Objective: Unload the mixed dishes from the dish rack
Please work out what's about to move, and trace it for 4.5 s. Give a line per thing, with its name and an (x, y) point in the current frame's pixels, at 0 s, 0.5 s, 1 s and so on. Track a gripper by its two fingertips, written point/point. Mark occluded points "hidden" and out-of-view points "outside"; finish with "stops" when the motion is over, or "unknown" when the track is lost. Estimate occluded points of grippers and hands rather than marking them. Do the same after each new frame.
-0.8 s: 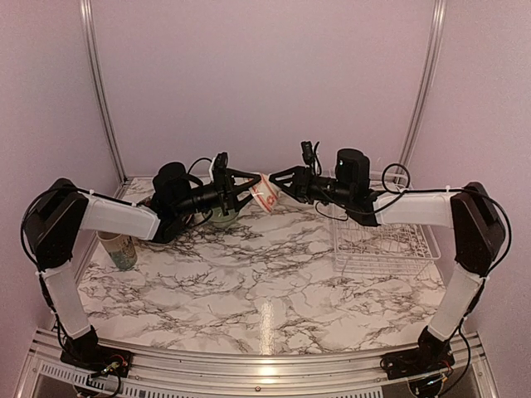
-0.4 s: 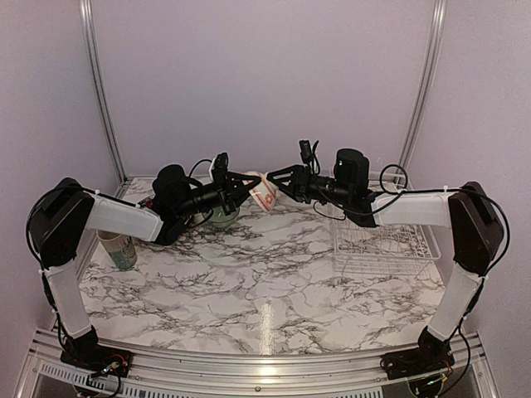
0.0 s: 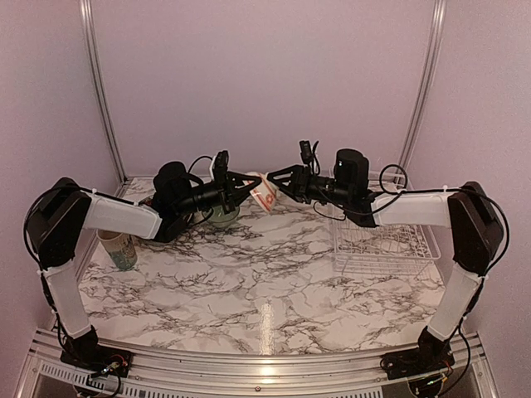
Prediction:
red and white patterned bowl: (261, 191) (250, 200) (202, 212) (198, 193) (208, 204) (213, 208) (217, 210) stops
robot's left gripper: (261, 184)/(261, 182) (252, 192)/(252, 191) (216, 205)/(218, 204) (214, 194)/(216, 195) (224, 204)/(226, 205) (226, 209)/(228, 210) (227, 213)/(231, 216) (223, 204)/(238, 212) (185, 135)/(218, 142) (93, 102)/(128, 93)
robot's right gripper: (268, 177)/(273, 183) (268, 179)/(281, 186) (288, 173)/(306, 178) (302, 167)/(322, 171) (311, 167)/(333, 171) (314, 166)/(337, 170) (315, 165)/(339, 169) (318, 166)/(343, 169) (346, 150)/(376, 153) (392, 120)/(424, 126)

